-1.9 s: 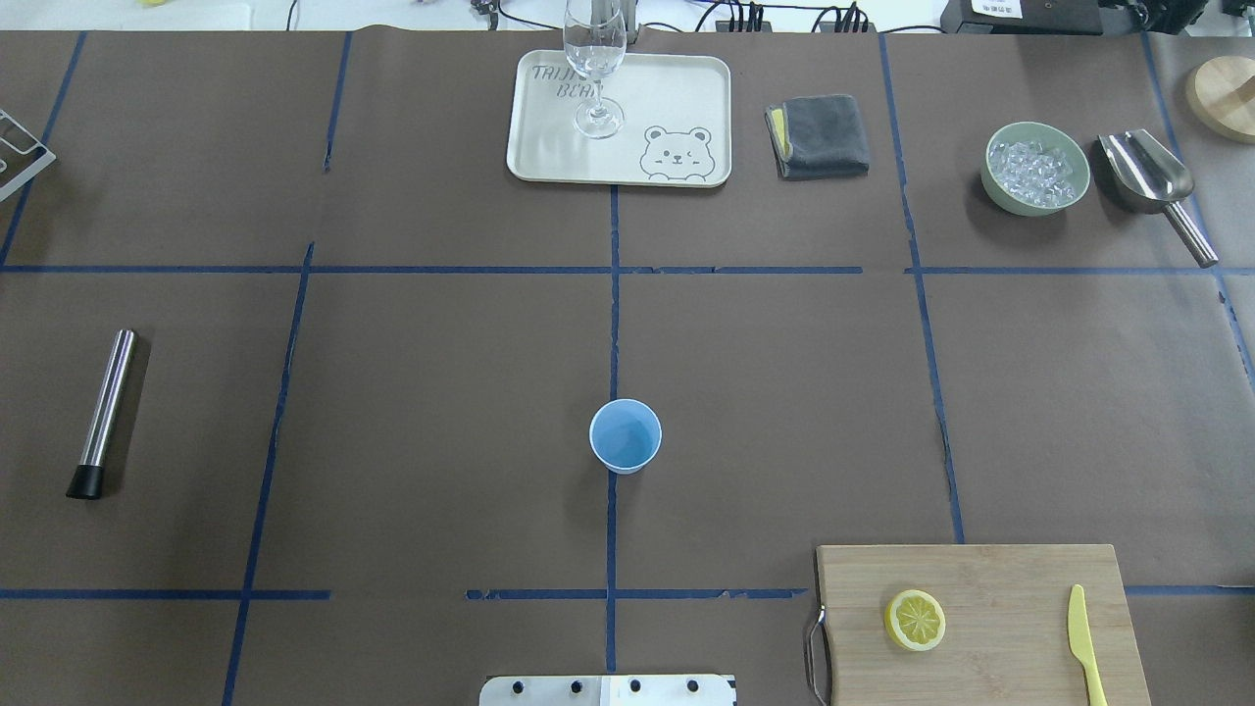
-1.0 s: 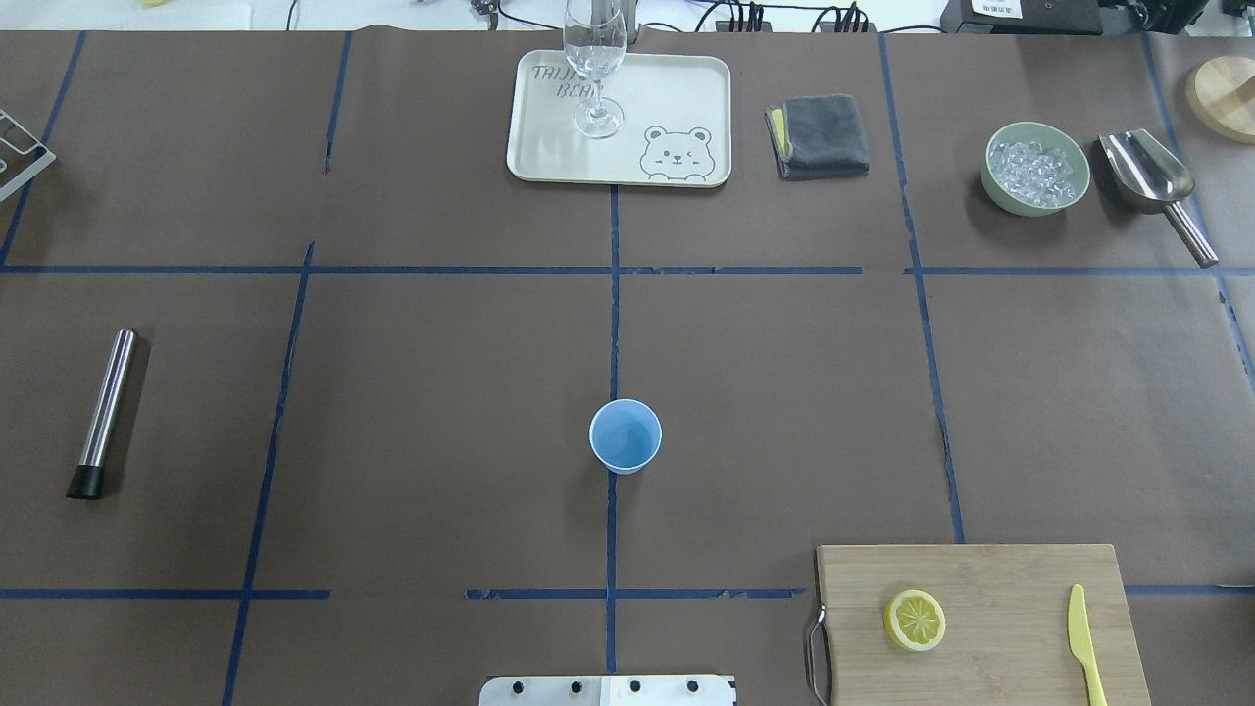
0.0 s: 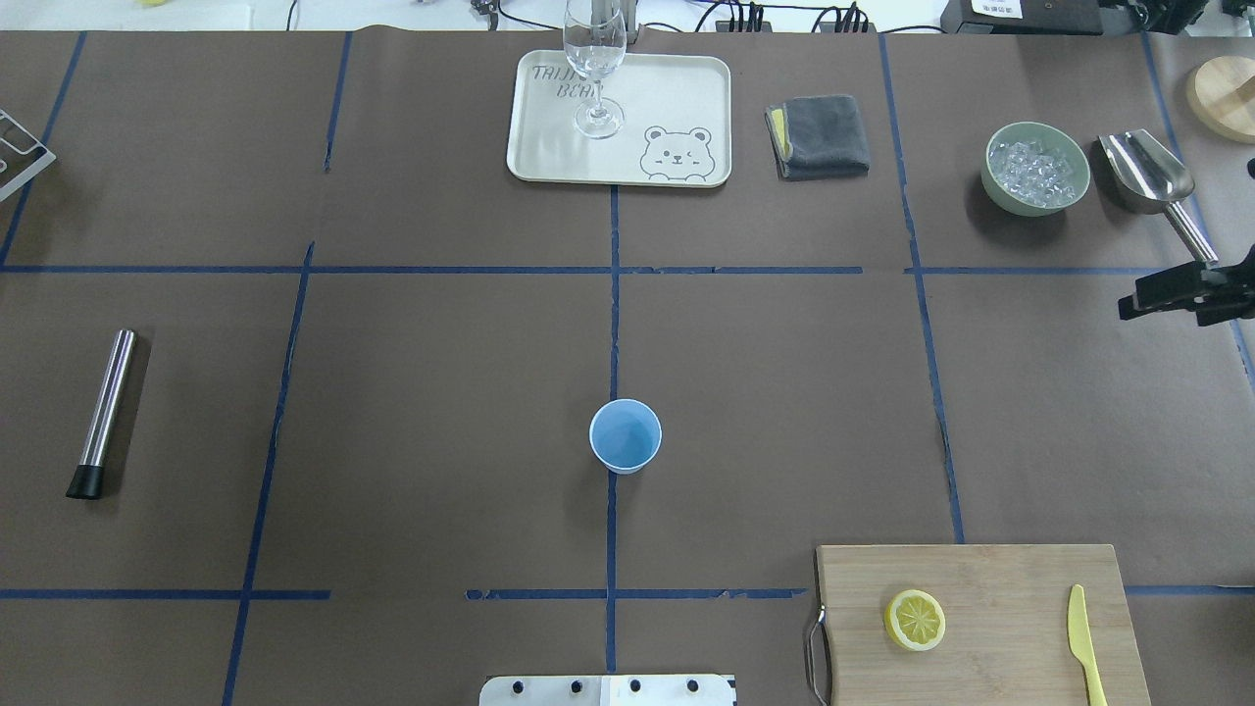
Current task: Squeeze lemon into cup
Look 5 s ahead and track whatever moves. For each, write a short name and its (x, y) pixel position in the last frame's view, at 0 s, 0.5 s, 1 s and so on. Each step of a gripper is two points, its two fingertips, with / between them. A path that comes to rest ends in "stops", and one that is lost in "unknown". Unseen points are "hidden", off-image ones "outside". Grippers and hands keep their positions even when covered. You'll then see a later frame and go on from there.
lemon slice: (916, 620) (916, 620) (916, 620) (916, 620) (916, 620) (916, 620) (888, 613) (859, 606) (780, 588) stops
robot's right gripper: (1123, 311)/(1195, 317) (991, 405)/(1067, 414) (900, 539)/(980, 545) (886, 600)/(968, 602) (881, 623)/(961, 622) (878, 626)/(954, 625) (882, 623)/(938, 622) (886, 621)/(935, 620) (892, 618)/(930, 618) (890, 599)/(935, 601) (732, 482)/(776, 489)

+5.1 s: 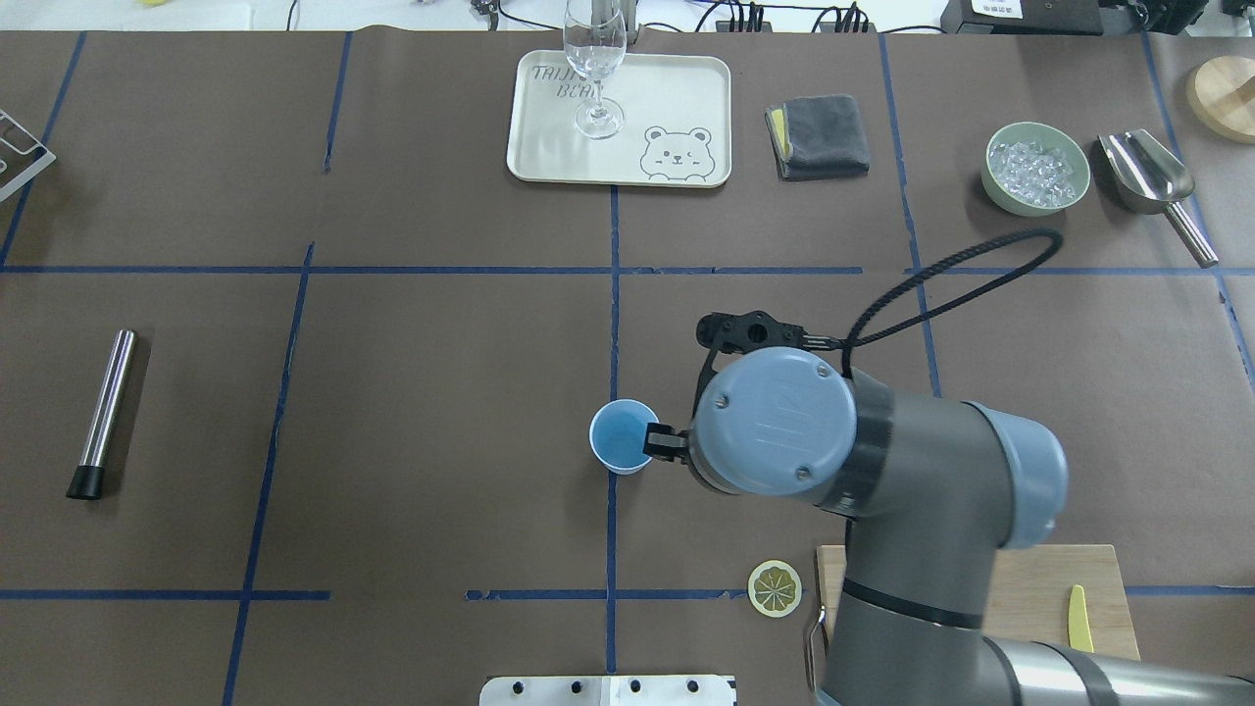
steel muddler with black tip: (104, 414) (104, 414) (104, 414) (104, 414) (104, 414) (104, 414) (104, 414) (104, 414) (102, 414) (101, 410) (118, 374)
robot's left gripper: outside outside outside outside outside/(25, 233) (46, 287)/(119, 290) (47, 356)/(120, 359) (60, 378)/(132, 382) (71, 386)/(138, 390) (102, 389)/(126, 390) (123, 354)/(145, 357)
robot's right gripper: (693, 458)/(735, 465) (616, 433)/(656, 440) (597, 428)/(639, 435) (597, 430)/(656, 441) (635, 392)/(722, 408) (822, 289)/(916, 290) (966, 213)/(1064, 209) (986, 209)/(1082, 206) (995, 205)/(1091, 203) (997, 202)/(1093, 200) (1044, 201)/(1139, 196)

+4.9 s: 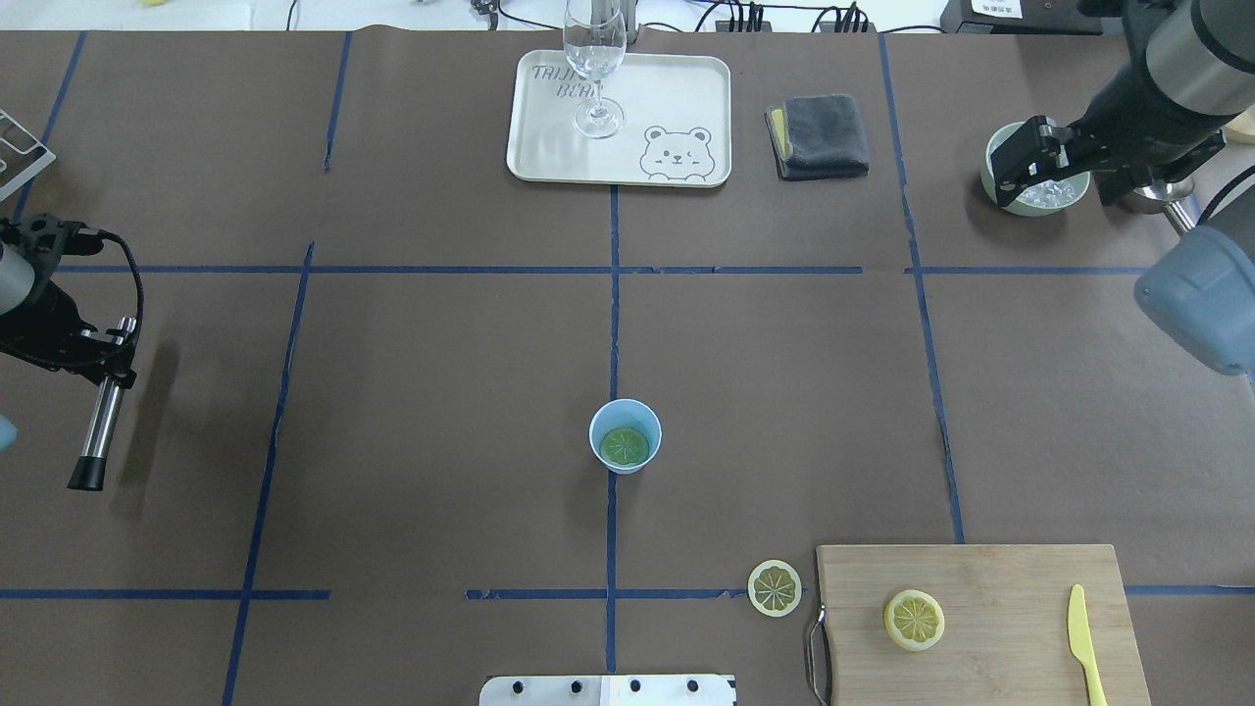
steel muddler with black tip: (106, 404) (151, 294) (224, 183) (340, 121) (451, 186) (559, 290) (611, 343) (626, 365) (630, 377) (630, 383) (639, 349)
robot's left gripper: (115, 373)/(136, 374) (156, 252)/(179, 258) (236, 135)/(260, 144) (330, 63)/(355, 72) (447, 140)/(473, 147) (546, 264)/(572, 272) (607, 333)/(633, 342) (618, 348)/(644, 357) (619, 362)/(643, 371) (623, 364)/(647, 373) (632, 326)/(658, 338)
robot's right gripper: (1015, 200)/(1111, 197) (1162, 202)/(1253, 193) outside outside outside outside outside outside outside outside outside

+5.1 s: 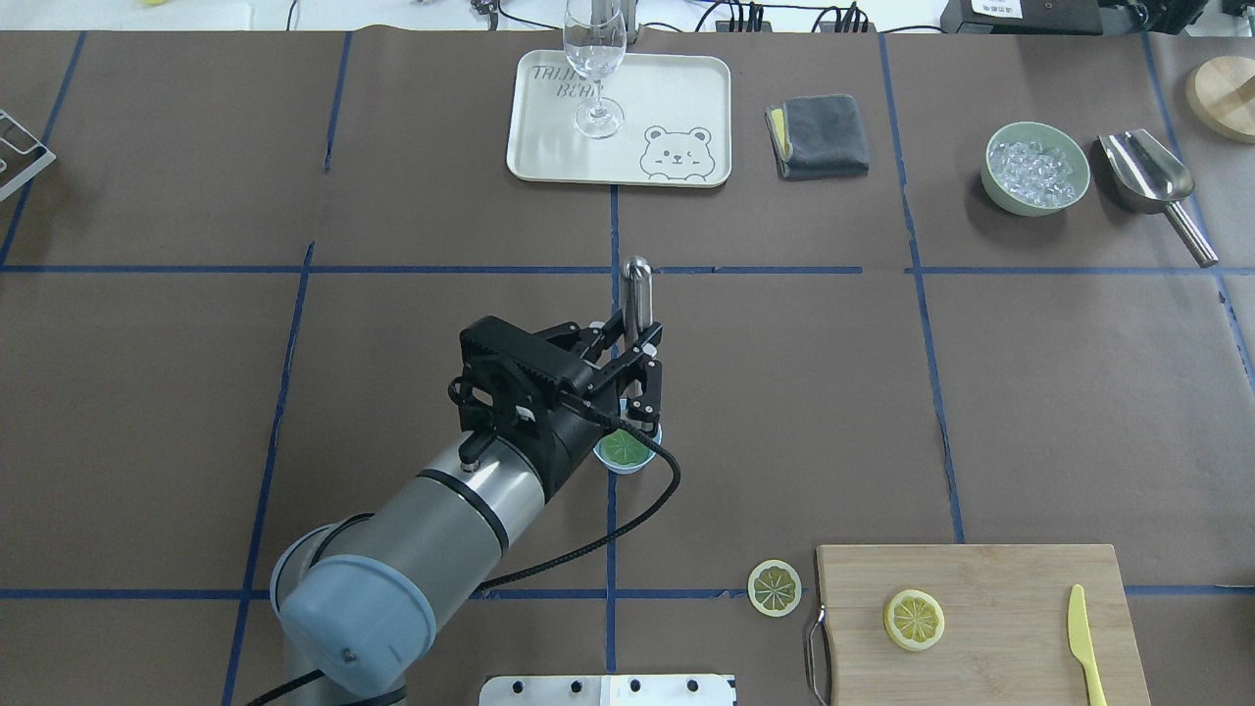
steel muddler with black tip: (641, 339) (495, 288) (374, 318) (257, 359) (201, 390) (182, 400) stops
robot's left gripper: (624, 301)/(650, 313) (491, 255)/(513, 265) (322, 263)/(343, 269) (230, 325)/(255, 327) (195, 364)/(222, 365) (173, 378)/(198, 379) (173, 371)/(197, 373) (161, 368)/(206, 372) (143, 322)/(227, 323) (45, 178)/(136, 170) outside

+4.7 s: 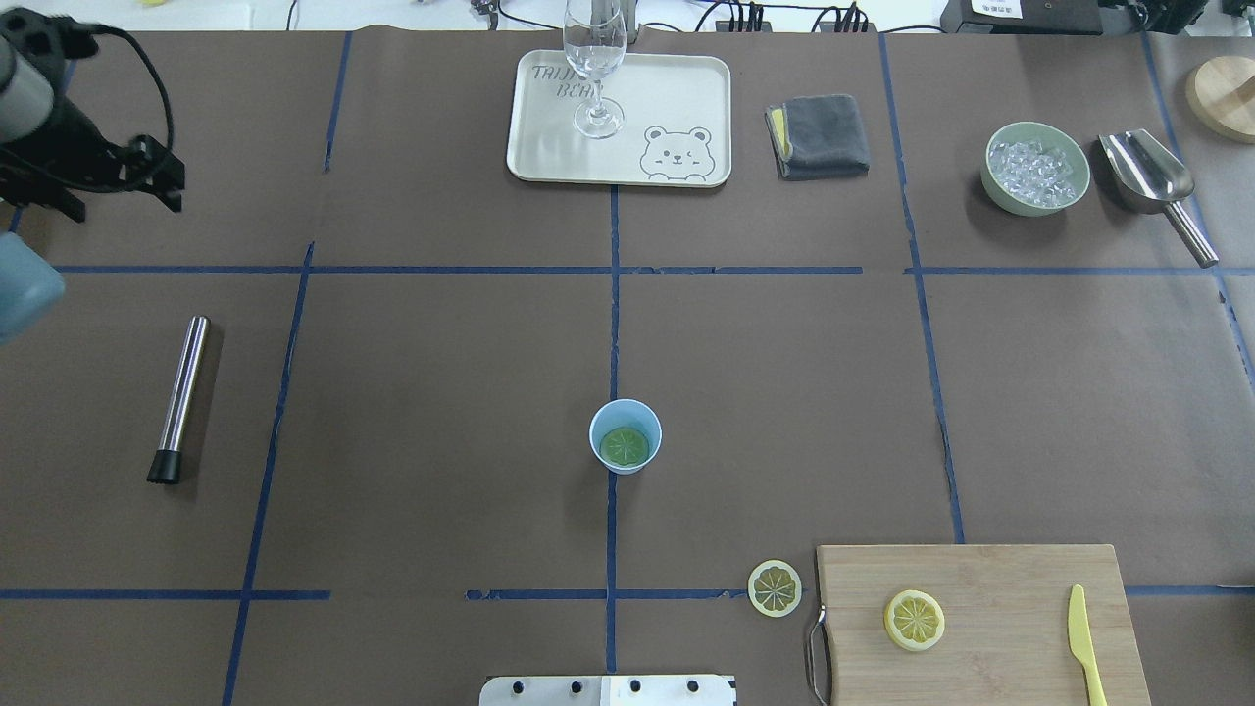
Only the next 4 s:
robot's left gripper: outside/(37, 130) outside outside outside stops

